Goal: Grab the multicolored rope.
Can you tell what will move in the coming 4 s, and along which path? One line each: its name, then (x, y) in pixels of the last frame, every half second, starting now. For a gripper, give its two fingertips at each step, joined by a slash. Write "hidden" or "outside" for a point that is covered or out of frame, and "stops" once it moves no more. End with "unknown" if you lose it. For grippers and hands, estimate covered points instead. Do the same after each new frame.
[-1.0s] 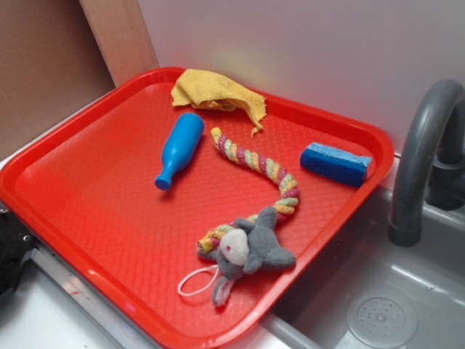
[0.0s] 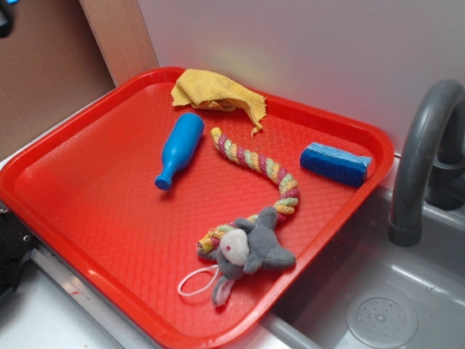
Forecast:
multicolored rope: (272, 172) (272, 172) (272, 172) (272, 172) (272, 172) (272, 172) (275, 171) (227, 105) (179, 40)
blue plastic bottle: (181, 148) (181, 148) (181, 148) (181, 148) (181, 148) (181, 149) (181, 149) (150, 163) (118, 176)
robot's right gripper: outside/(7, 22) outside/(103, 36) (180, 58)/(152, 97) (221, 93)/(198, 130) (237, 127)/(211, 161) (240, 131)/(217, 158) (232, 137)/(219, 152) (185, 84)/(179, 97) (103, 6)/(107, 13)

